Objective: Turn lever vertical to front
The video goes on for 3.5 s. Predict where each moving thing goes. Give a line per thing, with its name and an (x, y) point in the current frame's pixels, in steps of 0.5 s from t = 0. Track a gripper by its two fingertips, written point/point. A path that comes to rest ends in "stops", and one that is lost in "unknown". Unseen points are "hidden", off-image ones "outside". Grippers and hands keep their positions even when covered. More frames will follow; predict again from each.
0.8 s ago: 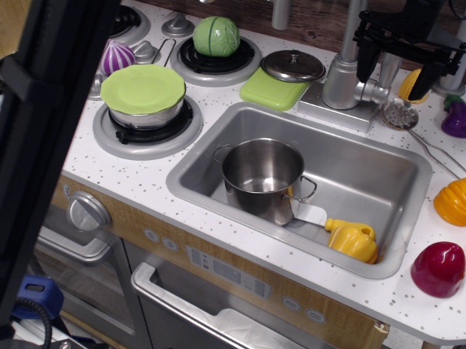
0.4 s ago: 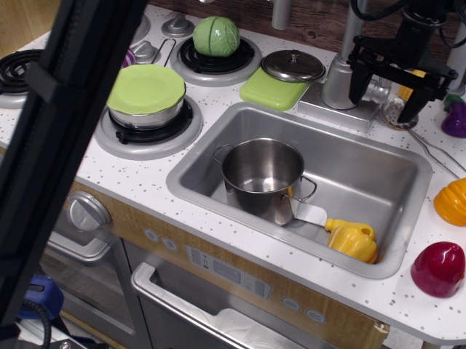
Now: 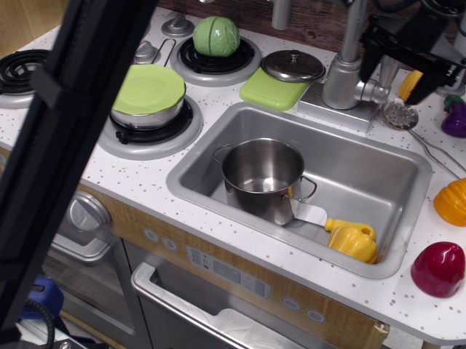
gray faucet lever: (384, 77) (384, 77) (384, 77) (384, 78) (380, 85) (377, 92) (376, 95) (376, 97)
black robot gripper: (363, 81)/(410, 104) (373, 67)/(419, 88) (369, 55)/(413, 76) (378, 57)/(405, 70) (372, 74)/(397, 84) (366, 91)/(392, 99) (363, 99)/(390, 107) (362, 104)/(388, 111)

